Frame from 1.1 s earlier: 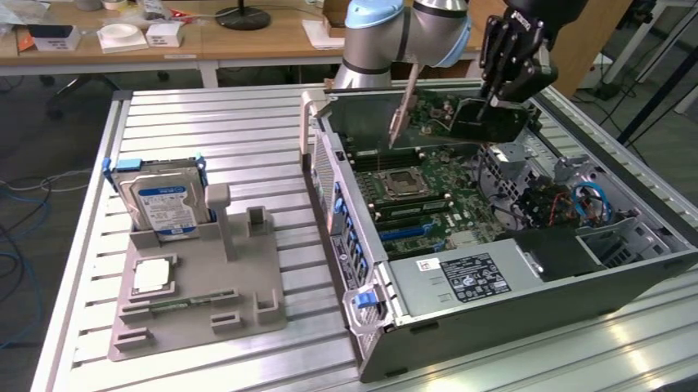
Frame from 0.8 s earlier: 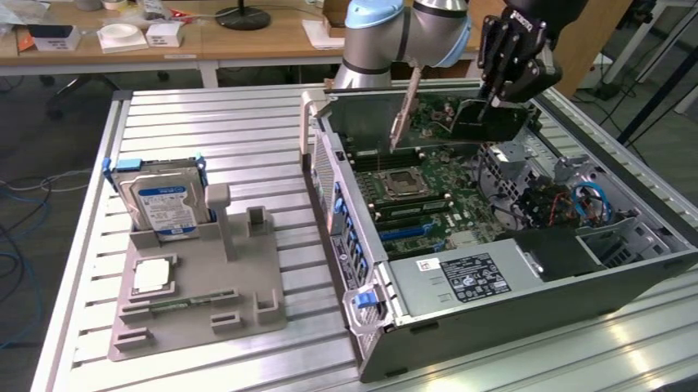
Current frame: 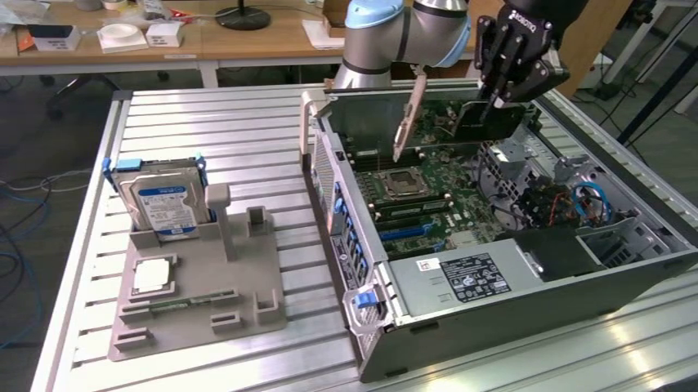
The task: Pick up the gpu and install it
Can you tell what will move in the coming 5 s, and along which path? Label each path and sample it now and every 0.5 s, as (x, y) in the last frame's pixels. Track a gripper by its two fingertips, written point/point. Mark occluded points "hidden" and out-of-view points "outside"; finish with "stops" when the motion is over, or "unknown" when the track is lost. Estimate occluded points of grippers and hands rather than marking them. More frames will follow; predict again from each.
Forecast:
green graphics card: (462, 121) (464, 121) (465, 120) (467, 120) (468, 120) (469, 121) (470, 123) (470, 124) (469, 127) (466, 132) (464, 137)
gripper: (479, 112)/(486, 120) (479, 112)/(487, 120) (478, 110)/(486, 118) (483, 108)/(490, 116) (484, 109)/(491, 117) (484, 109)/(491, 118) (487, 113)/(493, 121) (487, 115)/(493, 123) (486, 116)/(493, 124) (483, 122)/(490, 130) (481, 128)/(487, 136)

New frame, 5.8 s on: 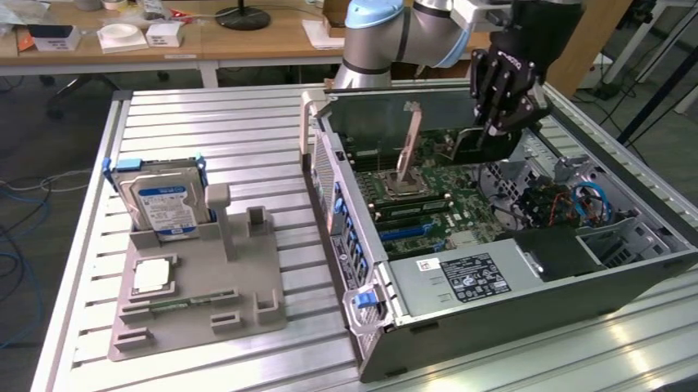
green graphics card: (461, 146) (459, 151) (457, 156) (455, 161) (453, 166) (451, 171) (448, 176) (444, 181) (439, 186) (434, 189) (430, 194)
gripper: (477, 137)/(483, 145) (474, 143)/(480, 151) (472, 148)/(478, 156) (470, 153)/(475, 161) (467, 158)/(473, 166) (465, 163)/(470, 171) (462, 168)/(468, 176) (459, 173)/(464, 181) (455, 178)/(460, 186) (449, 183)/(454, 191) (442, 188)/(447, 196)

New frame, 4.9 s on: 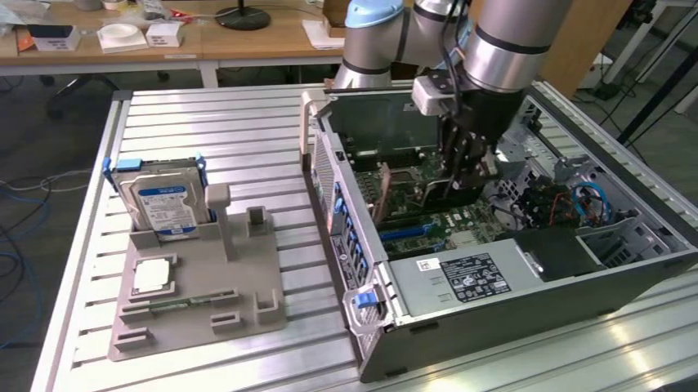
green graphics card: (431, 193) (427, 197) (424, 200) (422, 202) (420, 204) (417, 206) (413, 208) (409, 210) stops
gripper: (444, 187)/(448, 195) (438, 192)/(442, 201) (435, 195)/(440, 204) (432, 198)/(436, 207) (431, 200)/(435, 209) (430, 201)/(434, 209) (422, 204)/(426, 212) stops

